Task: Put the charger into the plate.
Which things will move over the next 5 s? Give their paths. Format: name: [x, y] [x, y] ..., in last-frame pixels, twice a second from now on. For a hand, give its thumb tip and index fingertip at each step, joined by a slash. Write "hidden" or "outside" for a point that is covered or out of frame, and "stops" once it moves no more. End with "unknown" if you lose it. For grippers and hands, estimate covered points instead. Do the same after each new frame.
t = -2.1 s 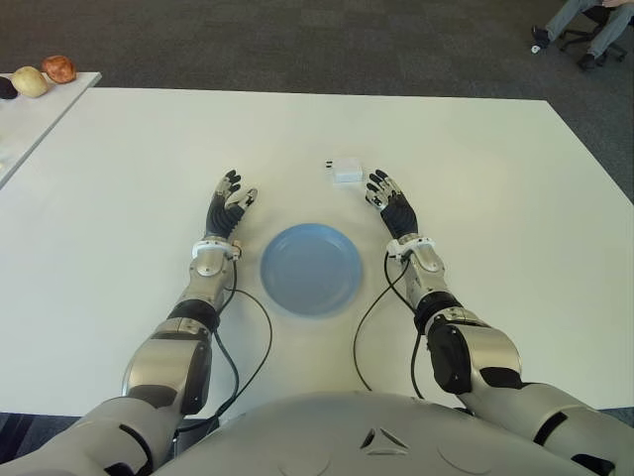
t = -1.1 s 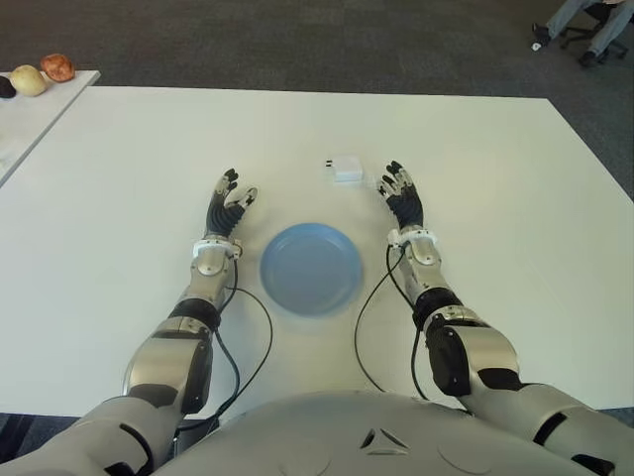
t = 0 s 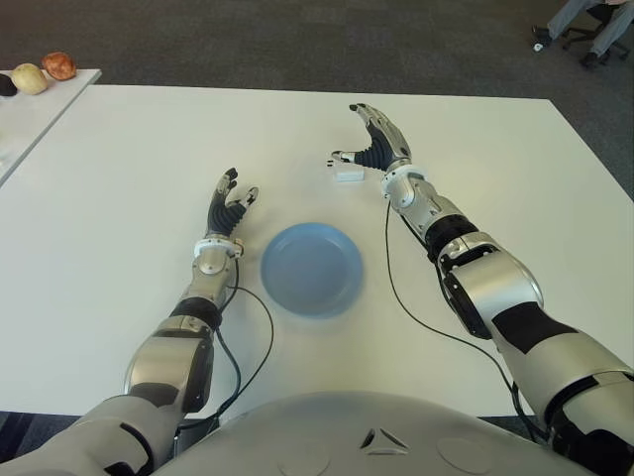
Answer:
white charger: [346, 170] [346, 170] [346, 170] [346, 170] [346, 170] [346, 170] [348, 169] [362, 169] [390, 172] [417, 192] [448, 227]
right robot hand: [332, 155]/[351, 106] [322, 172]/[332, 123] [318, 188]/[325, 140] [322, 199]/[327, 154] [322, 203]/[328, 163] [321, 203]/[328, 164] [322, 202]/[330, 163] [338, 198]/[343, 162] [374, 198]/[372, 165] [403, 210]/[392, 176] [426, 235]/[406, 198]

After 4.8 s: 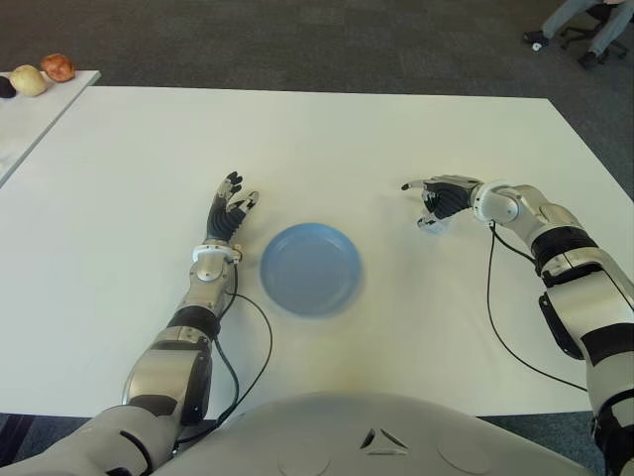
white charger: [435, 216] [467, 242] [480, 253] stops
right robot hand: [418, 224]/[402, 187] [438, 252]/[411, 214] [443, 272]/[406, 231] [441, 275]/[402, 230] [436, 266]/[404, 216] [429, 252]/[407, 197] [425, 240]/[410, 183] [433, 238]/[421, 186] [451, 240]/[443, 196] [466, 250]/[465, 212] [474, 253]/[477, 220]

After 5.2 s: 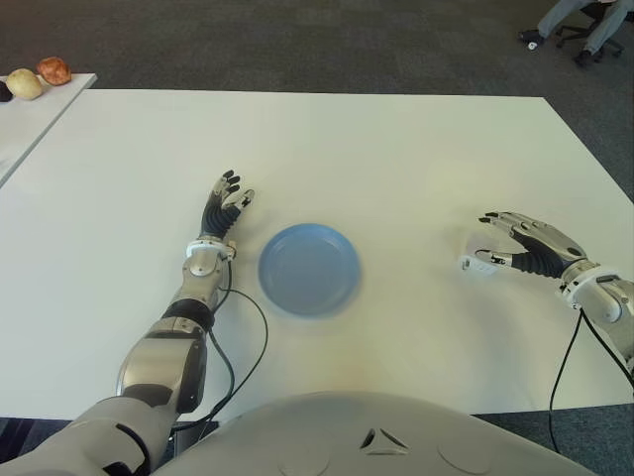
white charger: [480, 253] [480, 253] [480, 253] [480, 253] [477, 252] [477, 251] [472, 253] [468, 255] stops
right robot hand: [475, 253]/[478, 220] [478, 255]/[485, 222] [473, 255]/[482, 224] [467, 256]/[479, 226] [461, 260]/[474, 228] [460, 259]/[473, 226] [460, 264]/[471, 229] [459, 268]/[470, 232] [460, 273]/[469, 233] [460, 279]/[467, 234] [461, 282]/[466, 233]

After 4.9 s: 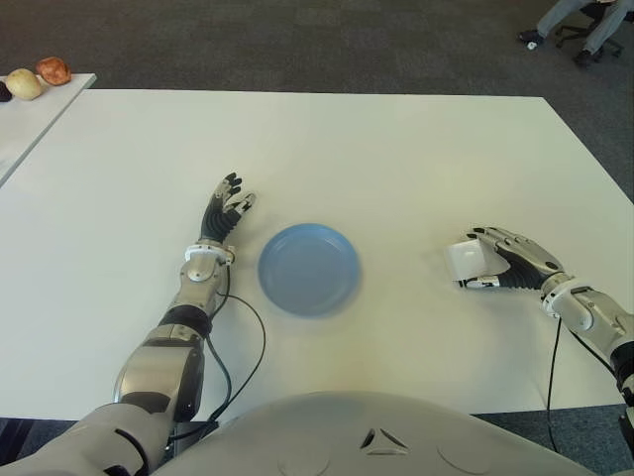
white charger: [467, 261] [467, 256] [464, 255] [462, 255] [458, 255] [455, 255] [455, 229] [439, 185] [411, 164] [356, 178] [328, 198]
right robot hand: [462, 283]/[467, 235] [459, 278]/[465, 227] [456, 277]/[466, 231] [454, 276]/[468, 234] [451, 276]/[464, 235] [449, 276]/[461, 235] [447, 250]/[463, 207] [429, 211]/[449, 161] [402, 194]/[421, 137] [354, 207]/[364, 149] [329, 224]/[335, 172]

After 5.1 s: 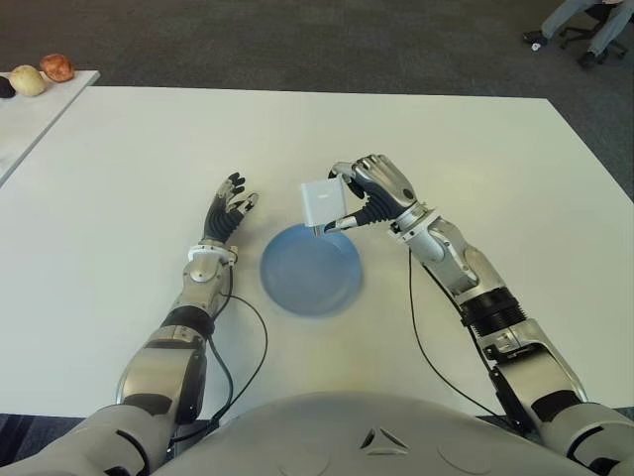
white charger: [324, 202] [305, 229] [302, 242] [303, 250] [309, 255] [315, 260] [317, 274] stops
right robot hand: [325, 228]/[331, 177] [308, 252]/[313, 203] [305, 265]/[309, 216] [306, 273]/[310, 223] [310, 277]/[314, 227] [314, 282]/[318, 231] [319, 278]/[307, 217] [321, 278]/[308, 219] [323, 277]/[309, 218] [328, 246]/[325, 186] [341, 195]/[355, 143]

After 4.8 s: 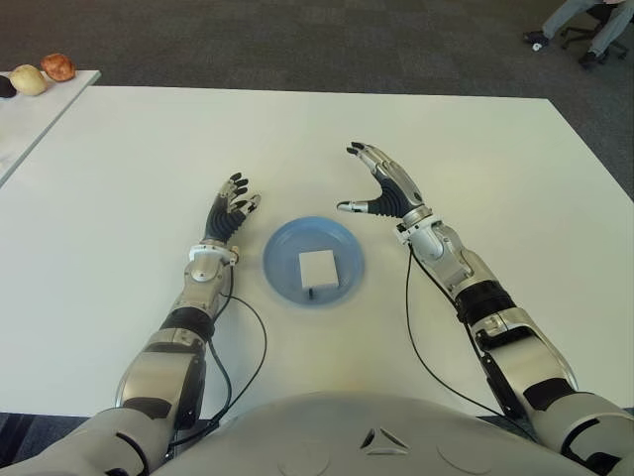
right robot hand: [338, 206]/[348, 150] [346, 178]/[367, 133] [351, 171]/[375, 132] [352, 176]/[377, 143] [350, 188]/[373, 160] [351, 195]/[369, 171] [354, 195]/[369, 172] [352, 198]/[364, 175] [352, 199]/[362, 176] [366, 199]/[380, 174] [366, 202]/[380, 175]

